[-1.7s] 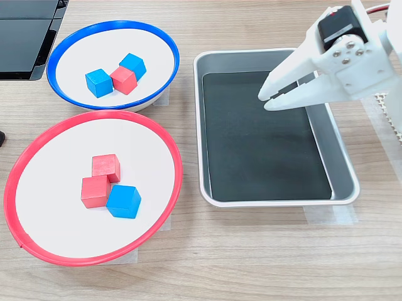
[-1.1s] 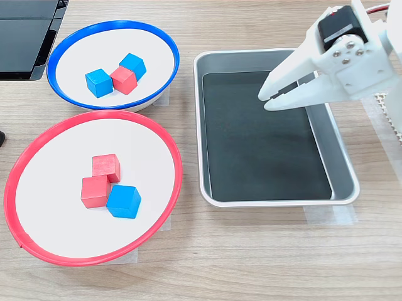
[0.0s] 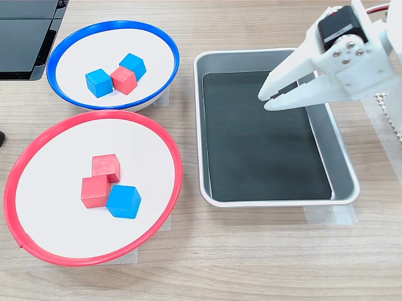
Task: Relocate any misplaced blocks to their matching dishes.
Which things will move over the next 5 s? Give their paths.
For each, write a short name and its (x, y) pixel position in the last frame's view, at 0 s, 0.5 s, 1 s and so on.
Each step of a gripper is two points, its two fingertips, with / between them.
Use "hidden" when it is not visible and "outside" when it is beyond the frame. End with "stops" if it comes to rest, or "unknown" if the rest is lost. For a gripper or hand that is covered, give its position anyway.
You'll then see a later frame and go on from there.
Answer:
blue cube: (124, 201) (124, 201) (124, 201) (124, 201) (124, 201) (124, 201) (124, 201) (123, 202) (123, 164) (123, 116) (122, 69)
gripper: (270, 88)/(270, 88) (270, 88)/(270, 88) (272, 85)/(272, 85) (224, 57)/(224, 57) (133, 105)/(129, 115) (139, 146)/(130, 170) (126, 172)/(115, 198) (135, 186)/(126, 211) (130, 190)/(130, 192) (127, 140)/(127, 140) (123, 69)/(122, 69)

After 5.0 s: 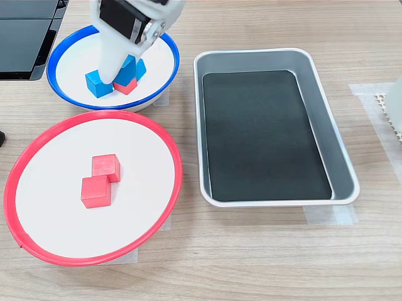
blue cube: (122, 69) (116, 82) (109, 94) (109, 94) (109, 94) (109, 94) (104, 93) (101, 92) (97, 90) (93, 88) (93, 88)
blue cube: (99, 83) hidden hidden (99, 83) (99, 83) (99, 83) (97, 79) (96, 76) (96, 75) stops
blue cube: (133, 66) (133, 66) (133, 66) (133, 66) (133, 66) (131, 67) hidden (124, 65) hidden hidden (113, 64)
gripper: (123, 69)/(122, 69) (116, 81)/(115, 82) (112, 89)/(100, 98) (128, 69)/(113, 81) (148, 57)/(136, 68) (146, 69)/(136, 80) (135, 81)/(125, 91) (135, 74)/(125, 83) (130, 69)/(120, 79) (122, 71)/(114, 78) (123, 73)/(114, 82)

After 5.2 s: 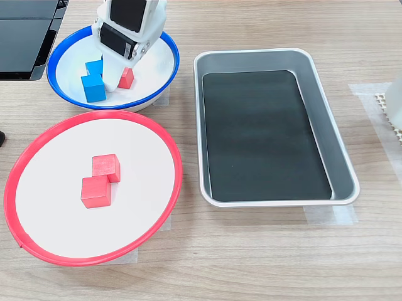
blue cube: (94, 88) (98, 88) (105, 87) hidden (106, 87) stops
red cube: (123, 76) (125, 75) (106, 60) (121, 126) (132, 172) (131, 180) (128, 181) stops
gripper: (125, 74)/(116, 82) (127, 74)/(124, 78) (108, 60)/(108, 61) (129, 119)/(128, 120) (140, 169)/(140, 170) (129, 181)/(123, 190) (120, 126)/(116, 131) (212, 76)/(212, 76) (260, 69)/(260, 68) (267, 86)/(267, 86) (269, 95)/(269, 95)

